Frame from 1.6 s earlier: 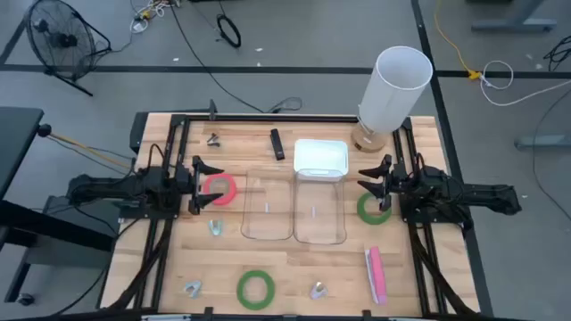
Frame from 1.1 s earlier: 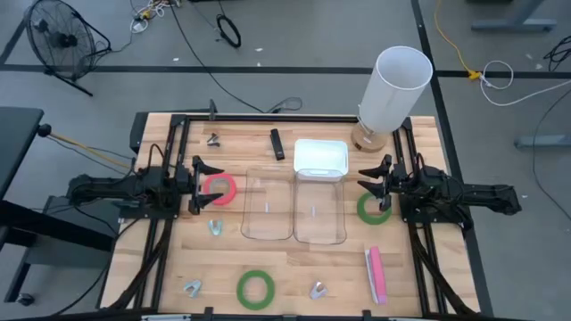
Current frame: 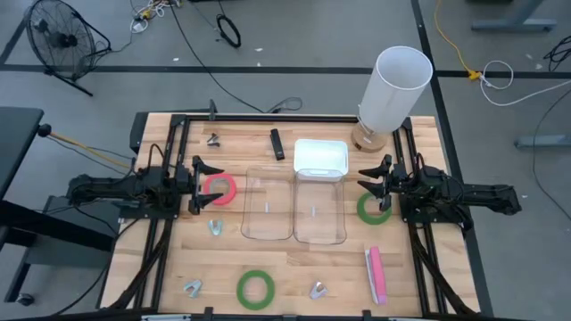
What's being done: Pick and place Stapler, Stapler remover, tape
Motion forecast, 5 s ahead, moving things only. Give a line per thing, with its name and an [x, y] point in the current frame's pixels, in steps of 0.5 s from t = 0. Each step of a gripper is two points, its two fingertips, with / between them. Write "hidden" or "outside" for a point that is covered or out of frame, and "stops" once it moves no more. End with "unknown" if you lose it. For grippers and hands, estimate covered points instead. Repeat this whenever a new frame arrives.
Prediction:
robot's right gripper: [357, 182]/[358, 172] [362, 176]/[362, 167] [361, 183]/[362, 176] [360, 201]/[360, 198] [372, 206]/[375, 199] [365, 214]/[371, 203] [360, 218]/[365, 208] [355, 218]/[360, 207] [357, 222]/[362, 211] [357, 223]/[363, 213] [360, 217]/[361, 214]

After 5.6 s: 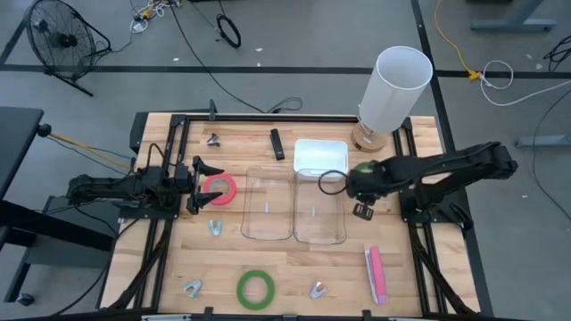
green tape roll: [366, 177] [342, 183] [322, 199] [322, 205] [321, 211] stops
robot's left gripper: [224, 172]/[223, 193] [224, 172]/[223, 193] [224, 172]/[223, 193] [224, 172]/[223, 193] [223, 169]/[223, 190] [220, 158]/[223, 177] [220, 159]/[223, 175] [207, 155]/[222, 167] [206, 170]/[219, 183] [202, 175]/[215, 189] [205, 180]/[214, 190]
robot's right gripper: [358, 195]/[359, 192] [327, 209]/[328, 205] [320, 222]/[320, 218] [320, 225]/[320, 216] [314, 217]/[315, 199] [305, 207]/[306, 191] stops

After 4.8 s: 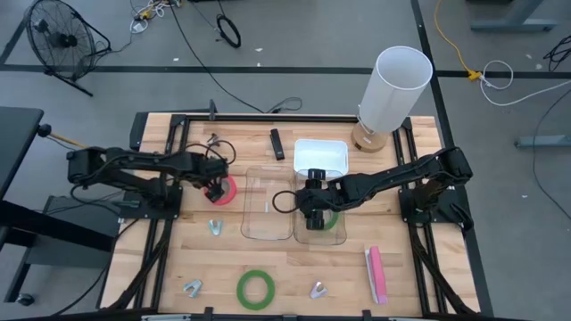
pink tape roll: [219, 189] [218, 192] [225, 174] [234, 152] [240, 136] [244, 134] [245, 134] [246, 136] [248, 140] [264, 149] [301, 172]
robot's left gripper: [202, 177]/[214, 190] [209, 183]/[212, 186] [204, 170]/[207, 173] [220, 130]/[224, 133] [227, 121]/[231, 124] [231, 121]/[235, 124] [229, 120]/[233, 123] [230, 122]/[235, 126] [235, 127]/[239, 131] [234, 127]/[244, 137] [228, 127]/[238, 137]
robot's right gripper: [301, 206]/[302, 191] [301, 206]/[302, 191] [300, 206]/[301, 191] [273, 187]/[277, 171] [256, 162]/[261, 147] [255, 161]/[261, 146] [257, 164]/[262, 149] [256, 149]/[263, 136] [256, 143]/[261, 133] [261, 148]/[263, 143] [306, 174]/[308, 169]

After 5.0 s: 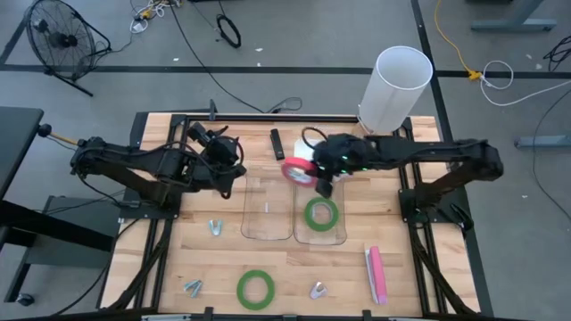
pink tape roll: [301, 172] [315, 207] [318, 221] [318, 218] [320, 210] [317, 205] stops
robot's left gripper: [228, 127]/[238, 137] [231, 130]/[239, 140] [231, 131]/[240, 140] [232, 132]/[240, 141] [232, 132]/[240, 141] [232, 132]/[240, 141] [213, 116]/[222, 123] [209, 126]/[217, 131] [204, 129]/[216, 135] [208, 134]/[219, 138] [216, 138]/[221, 139]
robot's right gripper: [306, 174]/[308, 169] [323, 207]/[324, 202] [322, 219]/[323, 215] [323, 213]/[324, 210] [326, 205]/[330, 195] [324, 187]/[327, 179] [316, 184]/[317, 176] [315, 194]/[315, 184] stops

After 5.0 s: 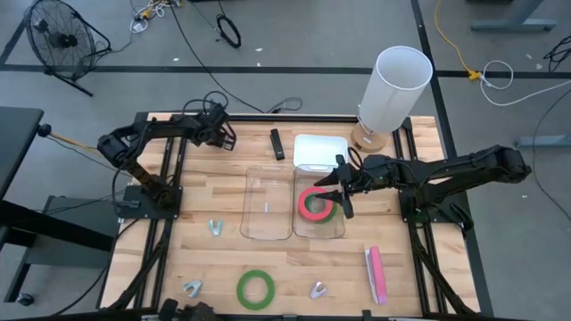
black staple remover: hidden hidden hidden hidden hidden [290, 121] [338, 136] [338, 136] [338, 136] hidden hidden
robot's left gripper: [216, 138]/[221, 139] [219, 137]/[219, 137] [217, 131]/[217, 131] [223, 137]/[231, 141] [226, 136]/[235, 143] [232, 142]/[232, 142] [233, 143]/[233, 143] [239, 138]/[240, 138] [264, 117]/[264, 118] [265, 123]/[265, 123] [264, 124]/[265, 124]
robot's right gripper: [315, 196]/[314, 186] [314, 193]/[314, 183] [314, 193]/[314, 183] [314, 193]/[314, 183] [314, 193]/[314, 183] [314, 193]/[314, 183] [314, 193]/[314, 183] [320, 161]/[325, 153] [327, 154]/[333, 148] [328, 144]/[336, 139] [323, 133]/[325, 132]

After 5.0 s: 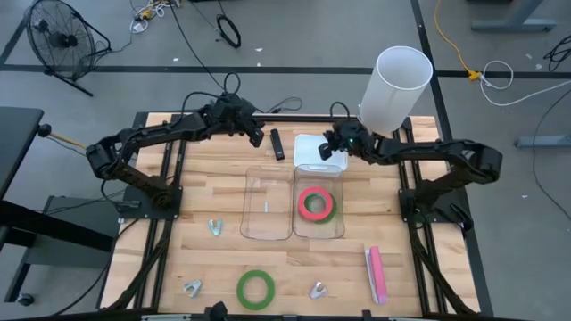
green tape roll: [320, 208] [320, 208] [320, 208] [321, 210] [321, 210] [321, 210] [321, 214] [320, 218] [320, 218] [321, 225] [321, 225]
pink tape roll: [315, 203] [315, 203] [315, 203] [315, 205] [315, 206] [315, 206] [315, 209] [315, 212] [315, 214] [315, 221] [315, 221]
clear plastic container: [319, 202] [319, 202] [319, 202] [319, 204] [319, 205] [319, 205] [319, 209] [319, 212] [319, 214] [319, 221] [319, 221]
white plastic container: [320, 154] [320, 154] [320, 154] [319, 156] [319, 157] [319, 157] [320, 160] [320, 162] [320, 162] [323, 167] [325, 165]
robot's right gripper: [323, 133]/[325, 132] [324, 123]/[327, 122] [332, 126]/[339, 123] [329, 131]/[339, 127] [326, 129]/[335, 125] [328, 128]/[336, 124] [336, 128]/[344, 124] [335, 138]/[343, 133] [334, 142]/[339, 138] [330, 140]/[330, 140] [320, 134]/[320, 134]

